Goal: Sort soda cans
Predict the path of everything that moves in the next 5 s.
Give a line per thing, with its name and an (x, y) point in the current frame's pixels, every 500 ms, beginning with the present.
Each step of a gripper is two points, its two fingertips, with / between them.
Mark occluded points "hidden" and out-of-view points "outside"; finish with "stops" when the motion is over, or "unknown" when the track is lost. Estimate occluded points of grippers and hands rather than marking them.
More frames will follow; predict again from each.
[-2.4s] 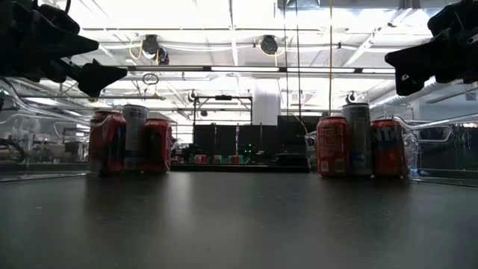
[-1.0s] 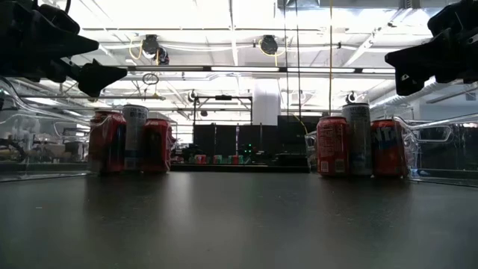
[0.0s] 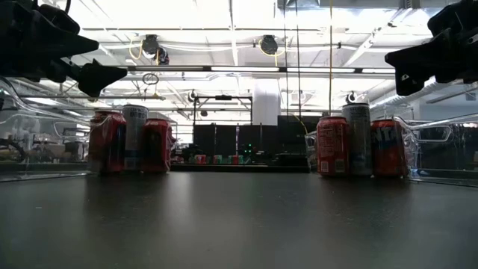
robot's left gripper: (126, 73)/(97, 47) (126, 73)/(97, 47) (126, 73)/(97, 47) (126, 73)/(97, 47) (126, 73)/(97, 47) (126, 73)/(97, 47) (128, 75)/(103, 51) (128, 86)/(114, 45) (129, 81)/(123, 41) (128, 88)/(122, 57) (128, 89)/(121, 58)
robot's right gripper: (386, 57)/(386, 57) (386, 57)/(386, 57) (391, 9)/(391, 9) outside outside (343, 3)/(343, 3) (332, 16)/(332, 16) (332, 10)/(332, 10) (332, 13)/(332, 13) (338, 34)/(338, 34) (416, 69)/(416, 69)

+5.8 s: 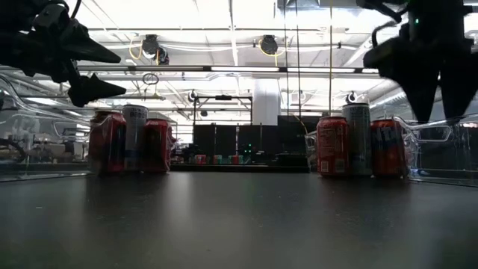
clear plastic bin: (457, 148) (445, 142) (407, 124) (322, 113) (287, 126) (278, 133) stops
robot's left gripper: (127, 91)/(120, 61) (127, 91)/(120, 61) (127, 91)/(121, 61) (127, 91)/(121, 61) (127, 91)/(121, 61) (127, 91)/(121, 61) (127, 91)/(121, 61) (127, 91)/(121, 61) (129, 81)/(123, 45) (122, 72)/(122, 42) (116, 71)/(139, 49)
robot's right gripper: (423, 125)/(452, 127) (441, 147)/(443, 147) (372, 97)/(372, 97) (234, 99)/(234, 99) (211, 133)/(212, 133) (198, 129)/(209, 133) (203, 73)/(216, 80) (235, 21)/(244, 31) (274, 4)/(280, 14) (285, 24)/(289, 38) (365, 44)/(364, 55)

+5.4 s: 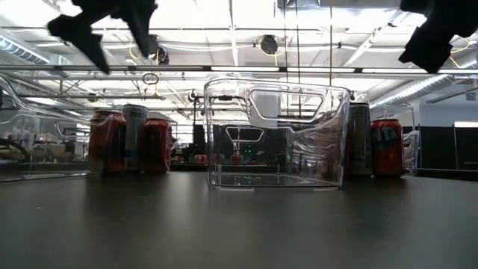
clear plastic bin: (276, 134) (276, 134) (276, 134) (276, 134) (276, 134) (276, 134) (278, 134) (281, 135) (283, 135) (285, 135) (289, 135)
clear plastic bin: (39, 136) (39, 136) (39, 136) (37, 136) (54, 130) (73, 120) (109, 129) (127, 134) (132, 134) (137, 134) (138, 134)
robot's left gripper: (108, 78)/(146, 62) (73, 102)/(118, 100) (70, 120)/(107, 126) (67, 129)/(88, 133) (118, 134)/(119, 134) (160, 123)/(160, 123) (190, 136)/(190, 136) (213, 137)/(213, 137) (212, 137)/(217, 136) stops
robot's right gripper: (407, 49)/(401, 59) (421, 42)/(414, 52) (424, 46)/(416, 55) stops

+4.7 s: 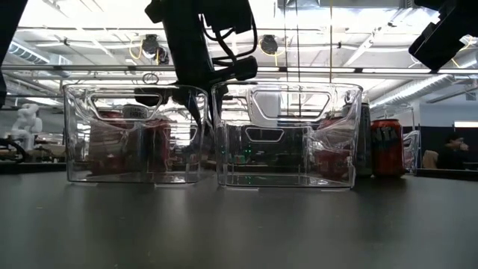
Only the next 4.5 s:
clear plastic bin: (286, 135) (291, 135) (296, 135) (299, 135) (302, 135) (304, 135) (304, 135) (299, 135) (285, 135) (272, 134)
robot's left gripper: (212, 137)/(217, 135) (213, 136)/(218, 134) (209, 136)/(222, 132) (202, 135)/(225, 128) (221, 97)/(239, 86) (230, 80)/(243, 67) (245, 47)/(252, 32) (195, 27)/(196, 14) (171, 30)/(167, 18) (161, 39)/(154, 26)
robot's right gripper: (427, 46)/(418, 55) (427, 46)/(418, 55) (426, 45)/(418, 55) (427, 46)/(418, 55) (427, 45)/(419, 56) (425, 44)/(417, 54) (404, 51)/(404, 52) (406, 78)/(406, 78) (368, 130)/(368, 130) (321, 133)/(321, 133)

